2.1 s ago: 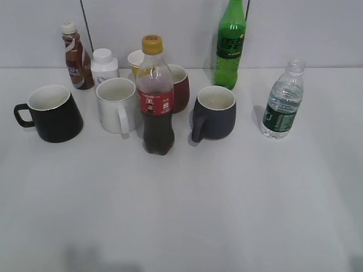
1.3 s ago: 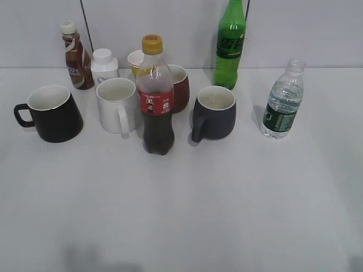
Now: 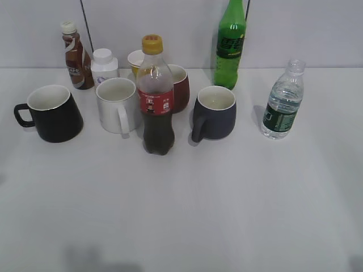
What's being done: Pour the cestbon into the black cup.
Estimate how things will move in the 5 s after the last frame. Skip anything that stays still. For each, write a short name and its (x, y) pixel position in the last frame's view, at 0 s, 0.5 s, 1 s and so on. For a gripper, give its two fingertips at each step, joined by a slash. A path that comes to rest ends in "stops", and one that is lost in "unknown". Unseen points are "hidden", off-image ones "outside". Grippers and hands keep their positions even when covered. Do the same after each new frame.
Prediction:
black mug: (53, 113) (53, 113) (53, 113) (53, 113) (53, 113) (53, 113) (53, 113) (54, 113) (50, 114) (34, 105) (32, 99)
robot's left gripper: outside outside outside outside/(18, 122) (8, 117)/(25, 118) (13, 114)/(29, 115) (20, 109)/(31, 110) (26, 103)/(34, 104) (29, 104)/(31, 104) (6, 88)/(8, 88) outside
robot's right gripper: outside outside outside outside outside outside outside outside outside outside (328, 65)/outside

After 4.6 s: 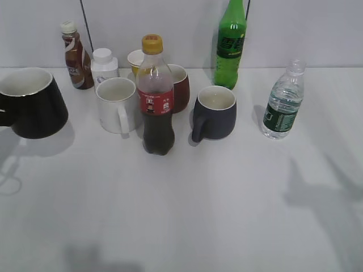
black mug: (31, 103) (32, 99) (32, 95) (41, 102) (51, 111) (44, 111) (57, 122) (84, 139) (112, 155) (136, 165) (148, 156)
clear Cestbon water bottle: (283, 102) (284, 102) (285, 102) (285, 102) (286, 101) (291, 101) (285, 104) (271, 103) (257, 101) (245, 100) (243, 102)
robot's left gripper: (2, 86)/(4, 86) outside (0, 72)/(3, 72) (18, 74)/(20, 74) (25, 82)/(27, 83) (14, 78)/(17, 79) (24, 86)/(26, 87) (74, 111)/(76, 112) (106, 120)/(108, 122) (117, 127)/(119, 128) (125, 119)/(126, 120)
robot's right gripper: outside (318, 76)/(353, 70) (287, 108)/(316, 103) (278, 110)/(308, 106) (267, 105)/(290, 100) (272, 105)/(293, 100) (265, 115)/(288, 105) (245, 122)/(267, 106) (246, 113)/(268, 97) (228, 112)/(248, 91) (228, 120)/(243, 95)

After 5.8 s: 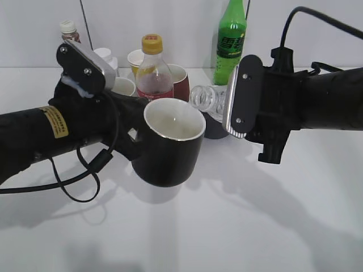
black mug: (167, 142) (171, 151) (171, 155) (170, 159) (170, 159) (170, 159) (162, 150) (144, 129) (58, 89) (43, 92) (57, 115)
clear Cestbon water bottle: (238, 104) (235, 102) (230, 97) (226, 92) (223, 86) (223, 85) (230, 81) (247, 71) (311, 70) (290, 81) (278, 99)
robot's left gripper: (150, 106)/(152, 107) (157, 115)/(159, 117) (156, 119)/(157, 121) (156, 121)/(157, 123) (156, 121)/(157, 123) (156, 121)/(158, 123) (156, 121)/(157, 122) (122, 100)/(124, 101) (7, 70)/(10, 70) (16, 83)/(19, 83) (32, 106)/(34, 106)
robot's right gripper: (232, 122)/(236, 91) (229, 115)/(228, 83) (228, 112)/(224, 80) (223, 101)/(218, 69) (220, 92)/(216, 59) (220, 91)/(216, 59) (222, 90)/(224, 56) (228, 84)/(251, 64) (293, 74)/(320, 68) (271, 83)/(295, 78) (261, 104)/(283, 101)

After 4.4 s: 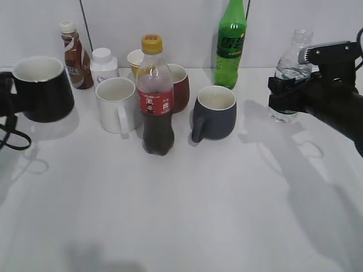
black mug: (41, 89) (56, 112) (59, 123) stops
clear Cestbon water bottle: (291, 79) (280, 97) (275, 104) (273, 104) stops
robot's left gripper: (9, 77)/(12, 77) (32, 106)/(34, 106) (28, 115)/(34, 116) (19, 134)/(29, 135) outside/(8, 117) outside outside outside stops
robot's right gripper: (272, 82)/(296, 77) (262, 104)/(284, 101) (258, 105)/(280, 102) (258, 106)/(279, 102) (252, 103)/(280, 97) (271, 42)/(305, 34) (330, 8)/outside outside outside stops

